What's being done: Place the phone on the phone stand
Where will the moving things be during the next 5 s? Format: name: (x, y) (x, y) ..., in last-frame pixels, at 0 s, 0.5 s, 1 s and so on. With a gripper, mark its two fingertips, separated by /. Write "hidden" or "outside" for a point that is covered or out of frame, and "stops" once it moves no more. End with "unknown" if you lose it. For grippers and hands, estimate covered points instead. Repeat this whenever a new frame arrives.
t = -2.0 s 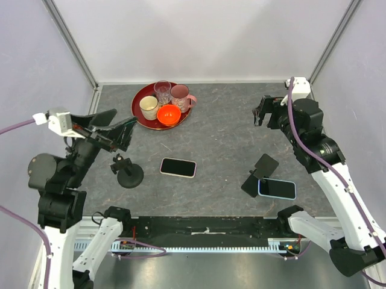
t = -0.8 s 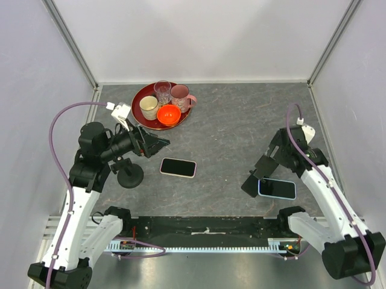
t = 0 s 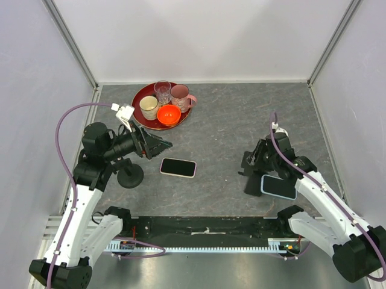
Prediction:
black folding phone stand: (252, 173) (243, 169) (226, 171) (229, 171) (236, 170) (236, 170) (237, 171) (238, 171) (237, 172) (237, 172) (235, 164)
robot's left gripper: (162, 139)/(171, 143) (164, 141)/(172, 145) (181, 152)/(187, 158) (207, 171)/(214, 176) (224, 173)/(230, 177) (231, 169)/(236, 172) (236, 170)/(236, 170) (234, 170)/(237, 171) (220, 169)/(228, 172) (198, 157)/(207, 165) (190, 162)/(200, 169)
robot's right gripper: (249, 160)/(256, 162) (235, 157)/(235, 157) (217, 158)/(217, 158) (223, 164)/(235, 164) (234, 164)/(250, 166) (242, 152)/(260, 154) (242, 158)/(260, 160) (240, 162)/(258, 164) (237, 164)/(255, 164) (230, 162)/(249, 158) (232, 161)/(248, 158)

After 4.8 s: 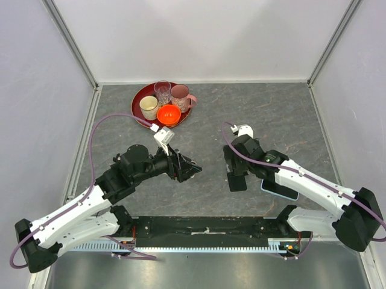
black folding phone stand: (236, 172) (234, 150) (230, 132) (227, 123) stops
robot's left gripper: (191, 160)/(201, 167) (189, 163)/(198, 170) (185, 168)/(193, 174) (181, 170)/(189, 176) (184, 170)/(192, 175) (190, 168)/(198, 174) (187, 168)/(195, 174) (188, 169)/(196, 174) stops
robot's right gripper: (229, 163)/(248, 159) (228, 152)/(244, 150) (226, 110)/(242, 112) (220, 112)/(239, 113) (240, 130)/(261, 132) (264, 161)/(280, 173) (277, 173)/(290, 190) (273, 179)/(285, 196) (252, 155)/(266, 167) (264, 148)/(278, 161) (298, 175)/(305, 195)

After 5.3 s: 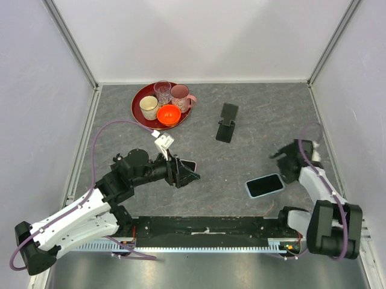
phone in light blue case: (265, 185) (245, 190) (245, 190) (242, 189) (239, 188) (239, 188) (238, 189) (237, 189) (237, 188) (234, 181) (232, 181)
robot's right gripper: (270, 159)/(279, 175) (234, 147)/(251, 156) (247, 178)/(265, 188) (235, 172)/(253, 181) (228, 179)/(247, 181) (230, 189)/(250, 188) (227, 195)/(246, 192) (228, 195)/(246, 194) (228, 191)/(245, 193) (225, 184)/(242, 185) (222, 183)/(241, 185)

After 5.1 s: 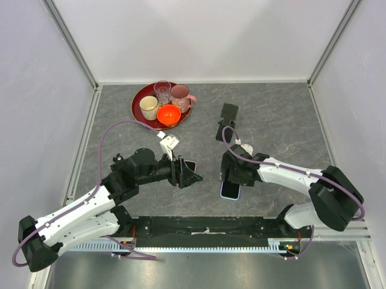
phone in light blue case: (232, 181) (231, 182) (232, 182) (240, 169) (231, 122) hidden hidden hidden hidden hidden (232, 108)
robot's left gripper: (194, 172)/(202, 177) (193, 172)/(200, 177) (193, 172)/(200, 177) (193, 172)/(200, 177) (190, 172)/(198, 177) (184, 172)/(192, 178) (185, 172)/(193, 177) (184, 171)/(193, 176) (184, 171)/(193, 176) (184, 171)/(192, 176) (180, 172)/(189, 176)
robot's right gripper: (222, 180)/(241, 183) (224, 178)/(241, 182) (225, 177)/(241, 183) (234, 165)/(250, 169) (231, 116)/(249, 122) (228, 100)/(245, 104) (226, 101)/(242, 105) (226, 104)/(242, 108) (226, 103)/(242, 108) (222, 106)/(241, 111) (228, 114)/(249, 117)

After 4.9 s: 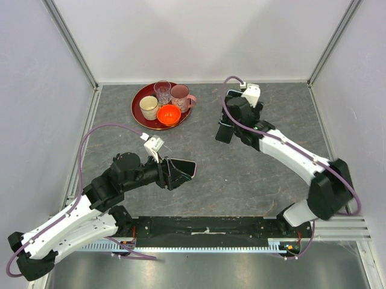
black round-base phone stand: (128, 172) (128, 172) (128, 172) (128, 172) (128, 172) (128, 172) (128, 172) (164, 166) (202, 161) (221, 161) (221, 161)
robot's left gripper: (181, 172)/(190, 176) (161, 159)/(174, 162) (131, 164)/(148, 163) (104, 170)/(115, 168) (110, 171)/(120, 169) (113, 171)/(123, 169) (115, 170)/(125, 169) (116, 170)/(125, 169) (144, 163)/(157, 163) (148, 162)/(160, 162) (140, 160)/(150, 161)
robot's right gripper: (228, 111)/(248, 115) (210, 181)/(226, 174) (191, 185)/(205, 174) (159, 180)/(170, 166) (125, 175)/(132, 163) (123, 169)/(129, 159) (123, 162)/(125, 158) (187, 119)/(192, 117) (220, 147)/(224, 145) (216, 150)/(233, 142) (185, 129)/(202, 116)

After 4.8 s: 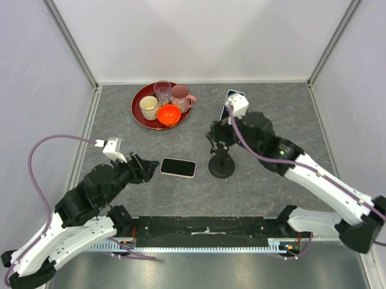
robot's left gripper: (146, 161)/(158, 161) (130, 165)/(139, 165) (132, 165)/(141, 165) (132, 165)/(142, 165) (133, 166)/(143, 165) (136, 165)/(146, 165) (145, 169)/(161, 164) (159, 166)/(173, 161) (165, 161)/(171, 158) (168, 157)/(168, 157) (166, 154)/(166, 154)
robot's right gripper: (206, 134)/(225, 123) (170, 162)/(181, 146) (177, 175)/(183, 158) (176, 177)/(181, 161) (175, 174)/(178, 164) (172, 175)/(180, 163) (169, 170)/(178, 157) (172, 171)/(180, 157) (174, 178)/(180, 163) (177, 178)/(189, 162) (184, 177)/(194, 168)

